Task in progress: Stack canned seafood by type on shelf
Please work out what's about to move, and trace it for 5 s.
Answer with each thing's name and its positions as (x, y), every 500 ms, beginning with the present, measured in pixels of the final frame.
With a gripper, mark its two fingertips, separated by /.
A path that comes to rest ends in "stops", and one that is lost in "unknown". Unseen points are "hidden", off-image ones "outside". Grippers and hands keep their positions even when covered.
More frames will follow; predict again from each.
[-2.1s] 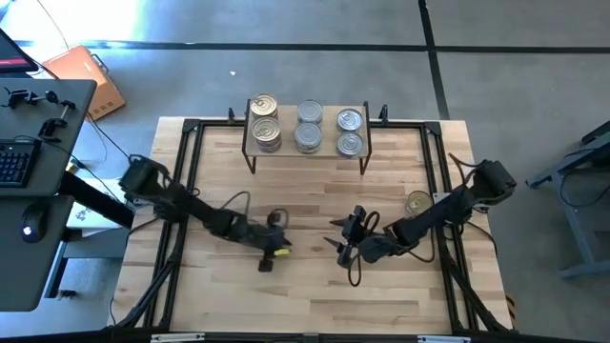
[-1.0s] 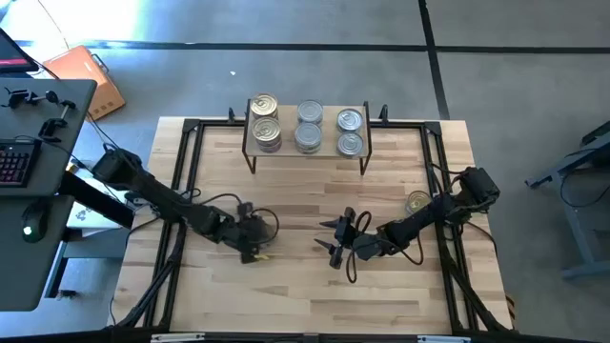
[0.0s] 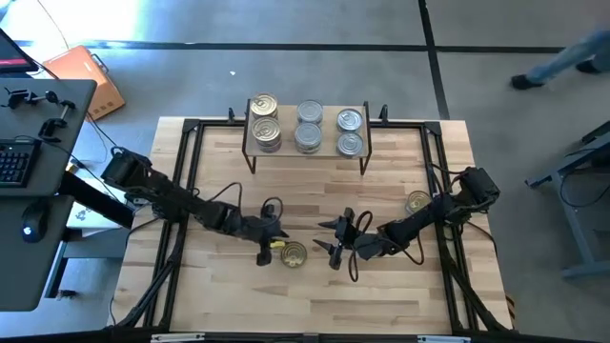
gold-lidded tuna can: (294, 254) (294, 254) (294, 254) (298, 254) (298, 251) (301, 245) (305, 247) (308, 248) (313, 249) (315, 251) (310, 249)
robot's left gripper: (289, 237)/(289, 242) (282, 258)/(276, 266) (286, 259)/(282, 264) (289, 264)/(289, 264) (292, 263)/(292, 263) (297, 254)/(297, 254) (300, 251)/(300, 251) (294, 244)/(293, 247) (297, 243)/(293, 253) (312, 240)/(305, 256) (311, 246)/(309, 253)
robot's right gripper: (313, 240)/(318, 225) (313, 239)/(318, 225) (313, 239)/(318, 225) (312, 247)/(314, 232) (312, 261)/(309, 245) (309, 261)/(306, 247) (301, 252)/(299, 241) (308, 250)/(308, 243) (311, 253)/(313, 246) (314, 256)/(315, 248) (309, 256)/(311, 244)

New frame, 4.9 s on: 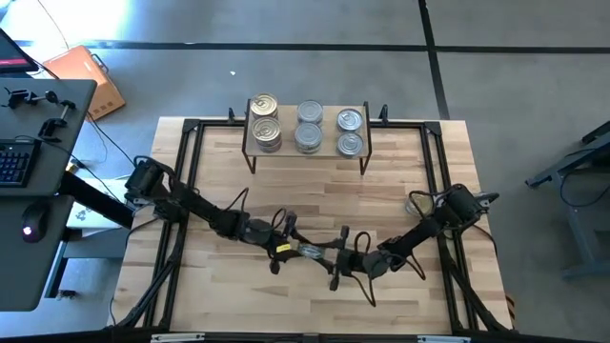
gold-lidded tuna can: (311, 251) (307, 245) (307, 242) (311, 231) (326, 185) (342, 139) hidden hidden hidden (350, 115) (350, 115)
robot's left gripper: (312, 243)/(308, 255) (308, 238)/(306, 245) (308, 235)/(307, 242) (308, 234)/(307, 241) (302, 220)/(301, 236) (295, 224)/(295, 243) stops
robot's right gripper: (309, 254)/(311, 246) (307, 256)/(309, 244) (311, 246)/(312, 235) (311, 246)/(311, 231) (320, 242)/(321, 234) (344, 165)/(347, 157) (346, 117)/(347, 109) (345, 120)/(347, 111) (346, 131)/(346, 117) (356, 139)/(358, 124) (396, 205)/(403, 192)

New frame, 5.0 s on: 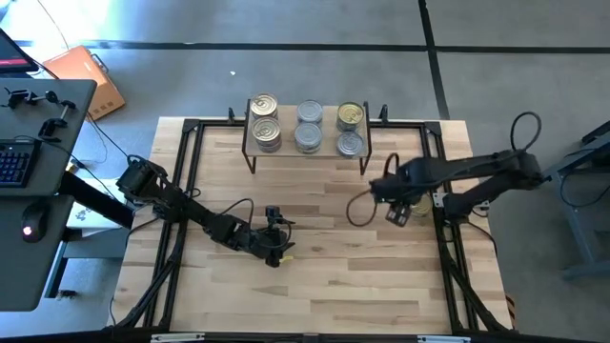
gold-lidded tuna can: (418, 203) hidden hidden hidden hidden hidden hidden hidden (325, 239) (320, 236) (316, 233)
robot's left gripper: (295, 223)/(295, 242) (296, 223)/(296, 242) (297, 224)/(297, 242) (297, 224)/(297, 243) (297, 224)/(297, 243) (297, 224)/(297, 243) (297, 224)/(297, 243) (295, 236)/(292, 251) (302, 252)/(294, 256) (308, 256)/(303, 251) (313, 236)/(308, 233)
robot's right gripper: (396, 205)/(403, 192) (401, 211)/(410, 202) (403, 211)/(409, 207) (382, 215)/(383, 215) (374, 212)/(374, 211) (381, 205)/(389, 188) (369, 205)/(373, 195) (337, 230)/(338, 226) (320, 240)/(319, 237) (311, 232)/(310, 230) (312, 232)/(311, 230)

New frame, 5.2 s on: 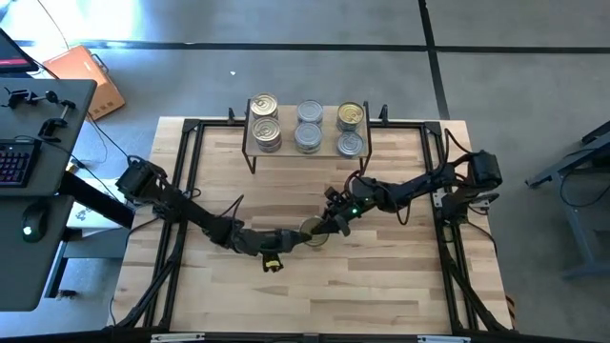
gold-lidded tuna can: (314, 232) (309, 241) (299, 247) (285, 250) (282, 251) (282, 251) (302, 247) (345, 164) (351, 142) stops
robot's left gripper: (311, 239)/(308, 238) (307, 248)/(305, 249) (299, 245)/(297, 250) (276, 249)/(275, 256) (277, 253)/(275, 261) (277, 251)/(276, 260) (281, 240)/(280, 252) stops
robot's right gripper: (311, 232)/(310, 229) (312, 234)/(310, 228) (313, 228)/(314, 218) (316, 247)/(316, 229) (297, 260)/(293, 243) (290, 259)/(289, 247) (303, 255)/(303, 246) (346, 179)/(347, 172) (355, 149)/(356, 141) (352, 156)/(354, 143) (351, 153)/(353, 140)

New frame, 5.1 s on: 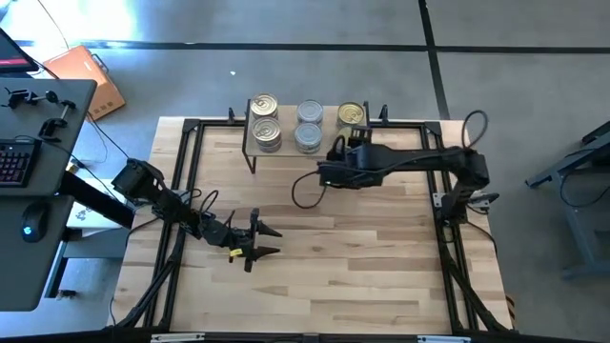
robot's left gripper: (282, 237)/(280, 251) (282, 237)/(280, 250) (285, 213)/(285, 226) (257, 193)/(258, 199) (242, 188)/(242, 190) (240, 187)/(240, 188) (237, 187)/(237, 187) (242, 187)/(242, 187) stops
robot's right gripper: (351, 153)/(353, 141) (359, 180)/(364, 167) (357, 208)/(358, 196) (363, 216)/(361, 203) (376, 212)/(374, 199) (386, 208)/(384, 198) (384, 202)/(384, 200) stops

